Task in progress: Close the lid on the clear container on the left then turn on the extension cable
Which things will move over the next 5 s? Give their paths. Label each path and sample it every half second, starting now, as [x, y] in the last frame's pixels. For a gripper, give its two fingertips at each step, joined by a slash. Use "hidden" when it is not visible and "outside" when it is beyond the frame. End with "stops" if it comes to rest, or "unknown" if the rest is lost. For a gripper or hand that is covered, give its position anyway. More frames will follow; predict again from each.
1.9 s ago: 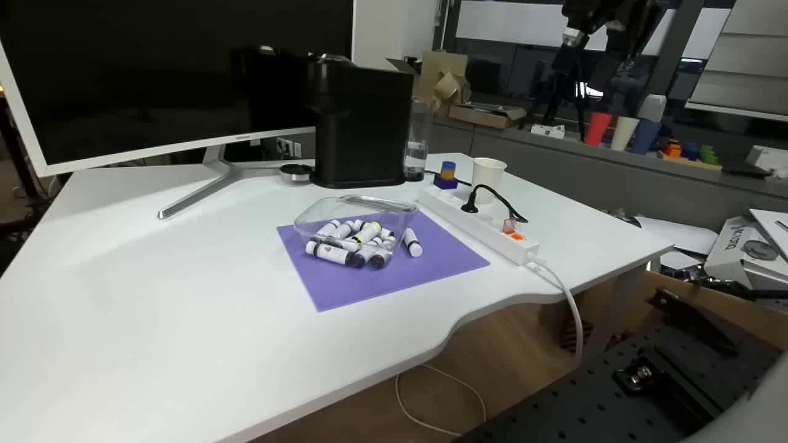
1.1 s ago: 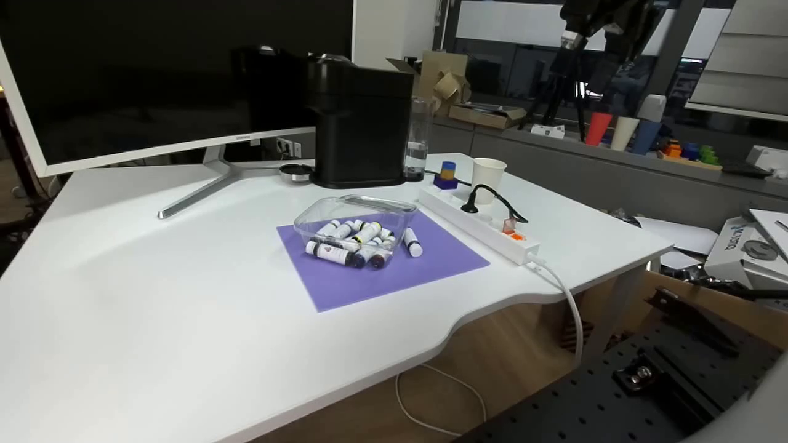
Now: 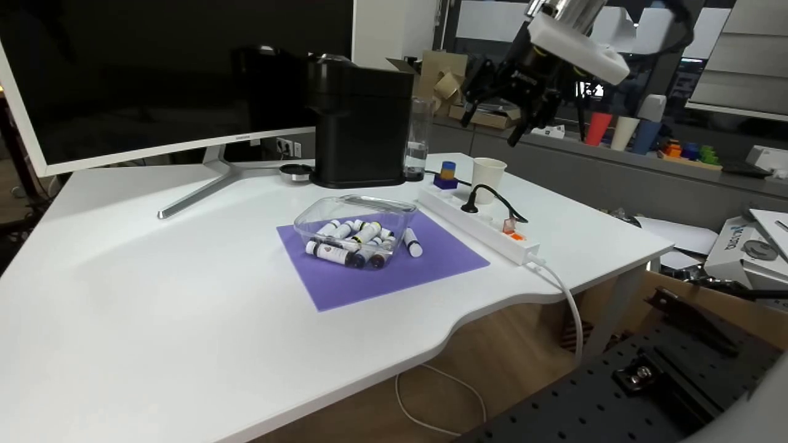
clear plastic container with hinged lid: [356, 230] [356, 230] [356, 230] [356, 230] [356, 230] [356, 230] [356, 230] [356, 229] [356, 223] [356, 214] [353, 203]
gripper: [510, 142]/[467, 126] [476, 177]/[436, 157] [460, 195]/[422, 174] [455, 194]/[418, 173] [438, 210]/[406, 186] [429, 220]/[399, 195] [421, 218]/[394, 192] [410, 216]/[384, 187] [400, 201]/[378, 171] [395, 187]/[371, 158] [389, 177]/[363, 152]

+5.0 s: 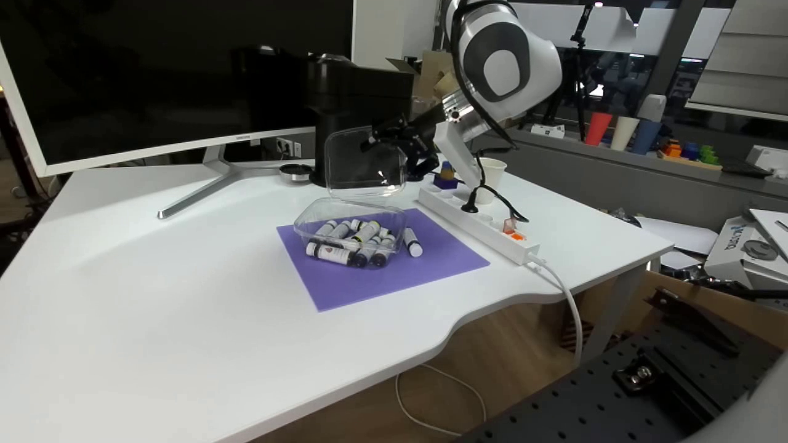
clear plastic container with hinged lid: [353, 203] [352, 201] [352, 207] [351, 213] [350, 220] [346, 229] [342, 239] stops
gripper: [389, 177]/[363, 152] [385, 172]/[357, 152] [382, 177]/[353, 161] [381, 187]/[354, 176] [380, 179]/[353, 176] [372, 170]/[345, 171] [381, 168]/[347, 165] [395, 159]/[354, 147] [460, 149]/[418, 143] [533, 181]/[499, 183] [549, 210]/[539, 213]

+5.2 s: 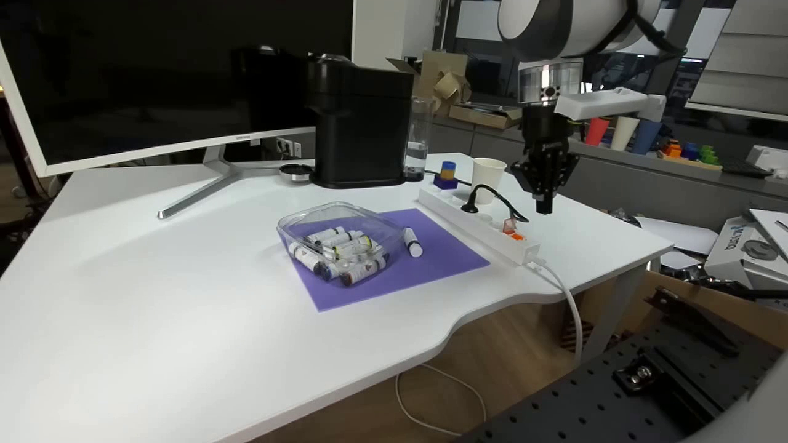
gripper: [543, 210]/[542, 211] [536, 206]/[535, 206] [538, 214]/[537, 214] [531, 221]/[531, 221] [526, 227]/[526, 227] [512, 230]/[512, 230] stops

